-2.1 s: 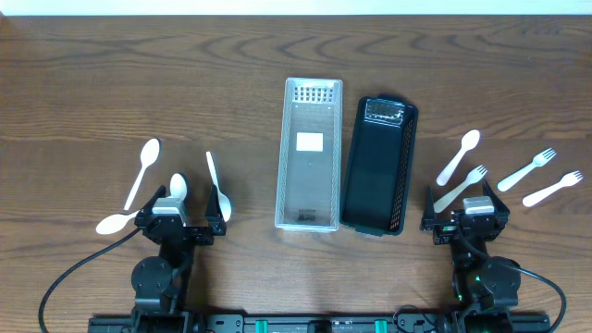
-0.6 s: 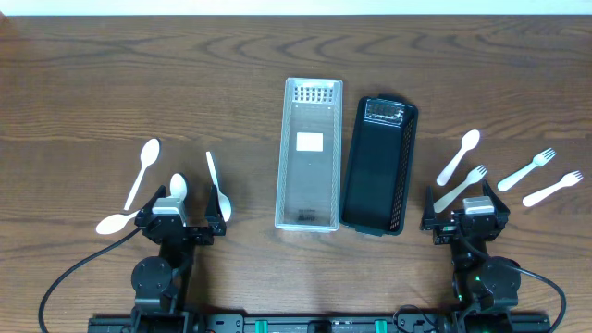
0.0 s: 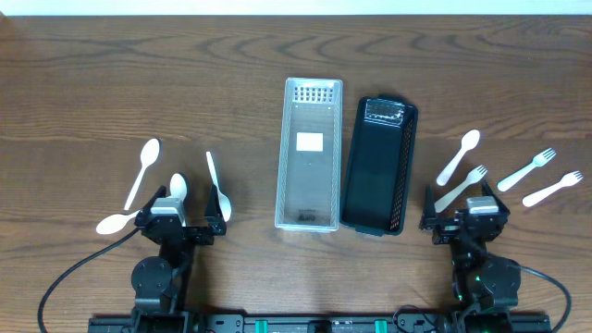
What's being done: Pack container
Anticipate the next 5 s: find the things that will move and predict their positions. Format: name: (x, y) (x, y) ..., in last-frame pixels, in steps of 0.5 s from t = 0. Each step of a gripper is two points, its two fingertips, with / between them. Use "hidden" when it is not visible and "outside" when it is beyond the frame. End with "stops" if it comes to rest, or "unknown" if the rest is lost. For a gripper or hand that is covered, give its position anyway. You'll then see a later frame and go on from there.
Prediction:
dark green plastic basket: (379, 165) (379, 165) (379, 165) (379, 165) (379, 165) (378, 164) (372, 163) stops
robot's left gripper: (166, 188)/(214, 188) (156, 165)/(205, 161) (156, 136)/(208, 130) (167, 134)/(203, 131) (183, 133)/(188, 133) (184, 133)/(187, 133) (184, 136)/(187, 135) (184, 136)/(187, 136) (174, 137)/(197, 135) stops
robot's right gripper: (430, 187)/(482, 183) (443, 171)/(495, 173) (454, 127)/(508, 130) (460, 123)/(460, 123) (443, 141)/(443, 141) (424, 138)/(424, 138) (406, 138)/(406, 138) (397, 138)/(397, 138) (411, 122)/(446, 127) (462, 124)/(490, 143) (453, 142)/(480, 161)

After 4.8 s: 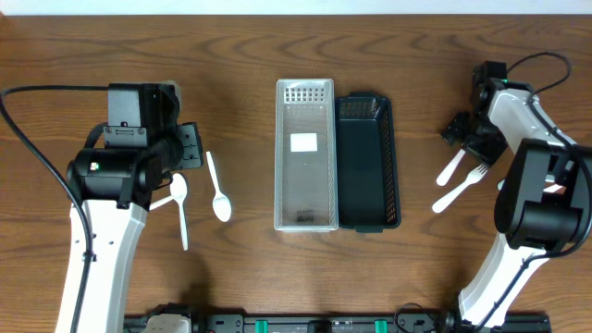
white thick-handled spoon: (459, 156) (459, 156) (458, 155) (460, 151) (453, 147) (394, 152) (369, 166) (367, 179) stops
robot's right gripper: (454, 144)/(482, 162) (456, 146)/(472, 157) (460, 150)/(465, 153) (461, 151)/(464, 153) (467, 116)/(470, 118) (390, 116)/(393, 117) (344, 158)/(361, 157) (392, 106)/(419, 112) (494, 124)/(529, 156) (468, 158)/(500, 185) (461, 160)/(488, 183)

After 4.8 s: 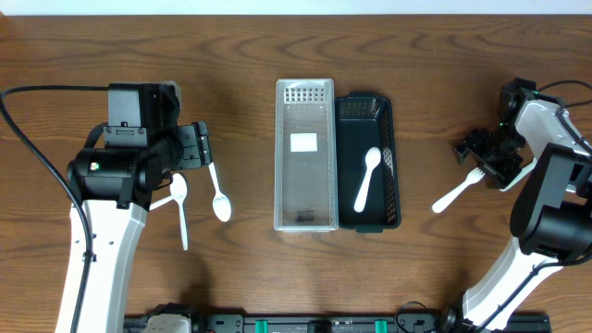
white plastic fork: (461, 189) (461, 189) (459, 187) (459, 188) (458, 189) (419, 184) (374, 178) (351, 184) (346, 189) stops
robot's right gripper: (463, 162)/(491, 186) (459, 160)/(484, 182) (465, 169)/(477, 179) (467, 170)/(475, 177) (468, 171)/(475, 176) (450, 133)/(458, 138) (364, 132)/(374, 133) (350, 155)/(365, 156) (392, 94)/(424, 103) (543, 99)/(575, 128) (522, 152)/(549, 177)

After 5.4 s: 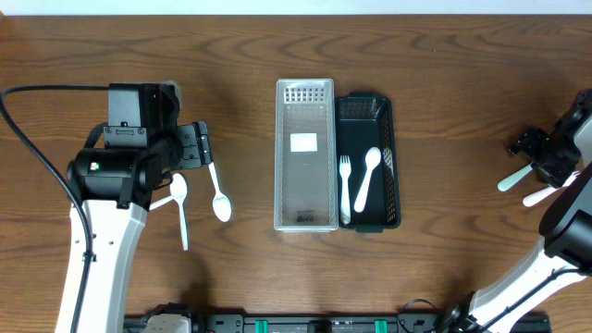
mint plastic fork: (527, 169) (527, 169) (527, 169) (526, 170) (512, 142) (402, 130) (359, 151) (357, 158) stops
robot's right gripper: (515, 155)/(542, 178) (516, 157)/(540, 177) (523, 164)/(533, 171) (527, 167)/(528, 168) (513, 137)/(514, 138) (396, 107)/(398, 107) (354, 150)/(357, 150) (380, 117)/(398, 120) (574, 100)/outside (584, 161)/outside (575, 157)/outside

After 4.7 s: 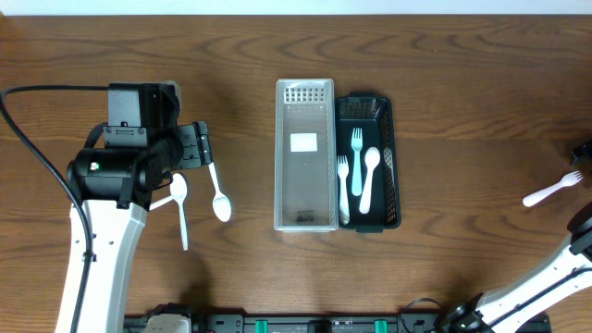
pinkish-white plastic fork: (553, 189) (553, 189) (553, 189) (553, 189) (552, 186) (553, 186) (512, 135) (412, 132) (369, 159) (363, 166) (362, 166)
robot's left gripper: (166, 140)/(206, 137) (166, 140)/(206, 137) (166, 140)/(206, 137) (166, 140)/(206, 137) (166, 140)/(206, 137) (166, 140)/(206, 137) (165, 140)/(206, 137) (165, 141)/(206, 137) (165, 142)/(206, 138) (166, 145)/(206, 140) (181, 174)/(216, 162)
robot's right gripper: (576, 164)/outside (568, 159)/(590, 186) (558, 160)/(581, 186) (559, 169)/(574, 185) (562, 172)/(570, 182) (563, 173)/(569, 180) (534, 123)/(542, 129) (398, 100)/(408, 101) (360, 133)/(372, 133) (359, 125)/(393, 125) (452, 84)/(495, 93)

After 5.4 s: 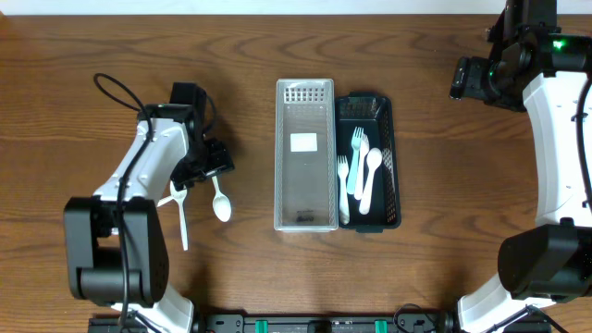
white thin-handled spoon: (218, 189) (218, 189) (218, 189) (218, 190) (217, 195) (271, 140) (319, 174) stops
robot's left gripper: (193, 183)/(225, 171) (201, 182)/(233, 174) (203, 190)/(234, 182) (214, 190)/(222, 188) (217, 194)/(218, 194) (266, 131)/(267, 131) (300, 159)/(318, 163) (188, 133)/(218, 130) (164, 197)/(188, 186) (175, 218)/(203, 207) (172, 219)/(202, 208)
robot's right gripper: (455, 87)/(497, 96) (455, 86)/(497, 96) (456, 86)/(497, 96) (456, 87)/(497, 96) (456, 88)/(497, 97) (457, 86)/(499, 95) (457, 86)/(499, 96) (464, 87)/(505, 97) (471, 87)/(513, 99) stops

